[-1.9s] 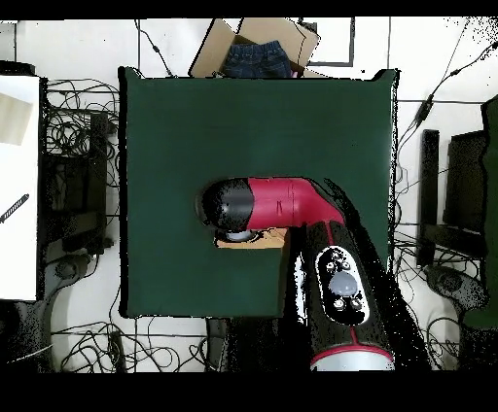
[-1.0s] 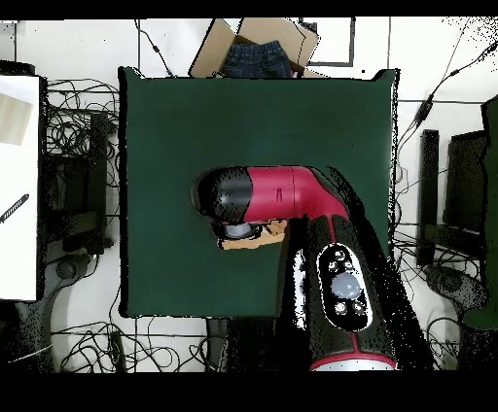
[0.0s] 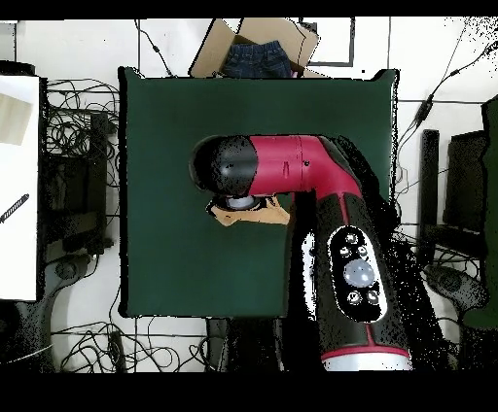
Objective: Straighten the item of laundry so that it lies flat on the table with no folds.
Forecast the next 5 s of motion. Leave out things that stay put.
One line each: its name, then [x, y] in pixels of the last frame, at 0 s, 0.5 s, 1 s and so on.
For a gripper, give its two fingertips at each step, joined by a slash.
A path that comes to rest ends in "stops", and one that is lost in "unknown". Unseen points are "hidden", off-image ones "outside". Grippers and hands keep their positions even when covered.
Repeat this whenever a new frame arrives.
orange towel: [250, 198] [252, 192] [258, 187] [265, 180] [270, 175] [274, 166] [276, 158] [279, 153] [282, 150] [284, 151] [280, 145]
gripper: [245, 182]/[245, 182] [248, 171]/[248, 171] [258, 171]/[258, 171] [267, 170]/[267, 170] [278, 163]/[278, 163] [282, 152]/[282, 152] [285, 140]/[285, 140] [294, 131]/[294, 131] [298, 127]/[298, 127] [298, 127]/[298, 127] [294, 125]/[294, 125]

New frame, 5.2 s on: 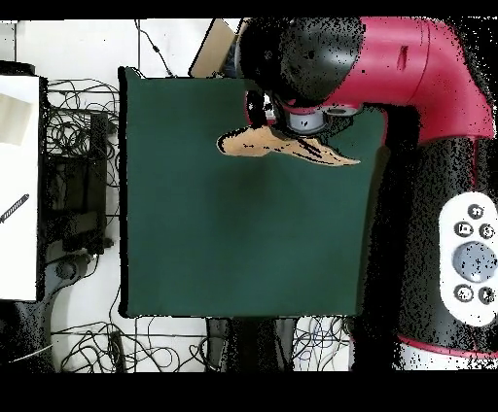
orange towel: [279, 143] [278, 132] [276, 138] [276, 157] [275, 169] [274, 179] [272, 186] [272, 192] [273, 200] stops
gripper: [293, 115]/[293, 115] [292, 108]/[292, 108] [286, 117]/[286, 117] [280, 136]/[280, 136] [271, 167]/[271, 167] [273, 188]/[273, 188] [272, 198]/[272, 198] [268, 207]/[268, 207] [262, 223]/[279, 219] [262, 228]/[280, 223] [256, 219]/[274, 213]

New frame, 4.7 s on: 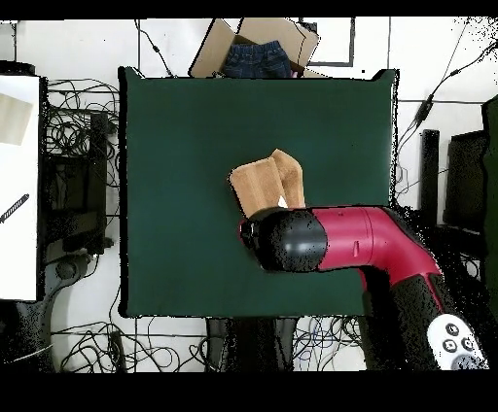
gripper: [262, 228]/[280, 223] [252, 213]/[270, 207] [236, 199]/[252, 193] [234, 207]/[249, 201] [234, 214]/[249, 209] [228, 210]/[243, 204] [216, 200]/[232, 192] [225, 201]/[241, 194] [235, 207]/[250, 200] [246, 215]/[262, 208] [248, 225]/[264, 218]

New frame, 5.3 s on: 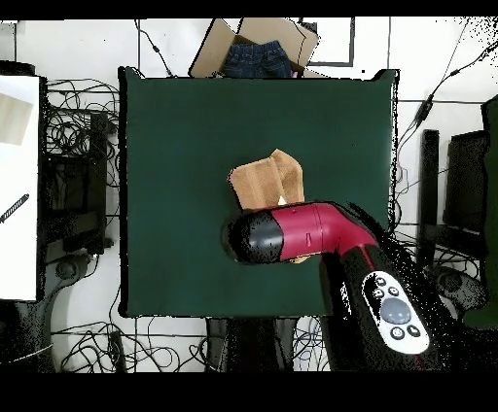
gripper: [247, 226]/[262, 220] [249, 232]/[265, 227] [245, 236]/[260, 230] [232, 238]/[247, 232] [223, 239]/[239, 232] [221, 235]/[237, 229] [227, 237]/[243, 232] [224, 238]/[240, 232] [217, 240]/[233, 233] [207, 241]/[222, 234] [213, 240]/[229, 234]

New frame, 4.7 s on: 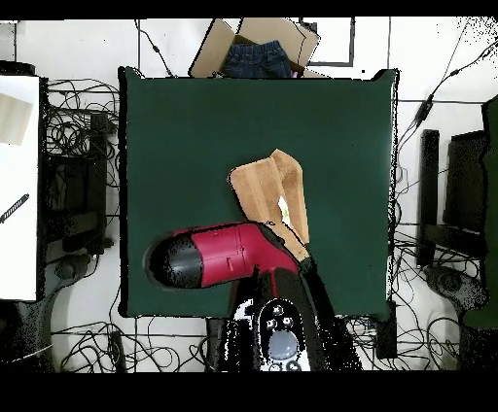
gripper: [208, 240]/[224, 234] [216, 239]/[232, 234] [227, 238]/[243, 233] [228, 238]/[244, 233] [228, 237]/[244, 232] [226, 236]/[243, 231] [227, 235]/[243, 230] [229, 233]/[246, 228] [231, 226]/[248, 221] [243, 207]/[260, 203] [269, 195]/[286, 192]

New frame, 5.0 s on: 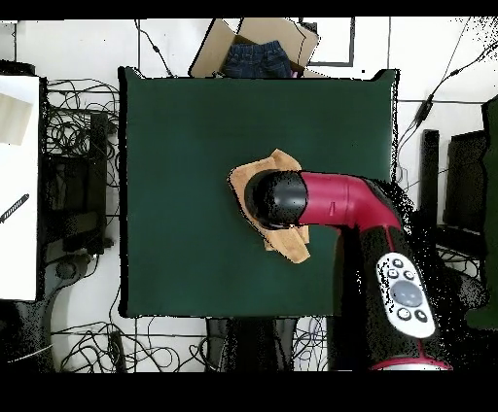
orange towel: [273, 202] [273, 202] [273, 202] [273, 202] [274, 202] [274, 201] [275, 201] [270, 201] [256, 195] [249, 202] [243, 205]
gripper: [268, 195]/[285, 193] [275, 190]/[291, 188] [265, 193]/[280, 190] [259, 193]/[273, 189] [260, 192]/[274, 187] [265, 188]/[266, 188] [266, 188]/[266, 188] [256, 189]/[256, 189] [221, 195]/[221, 195] [209, 210]/[209, 210] [196, 215]/[209, 209]

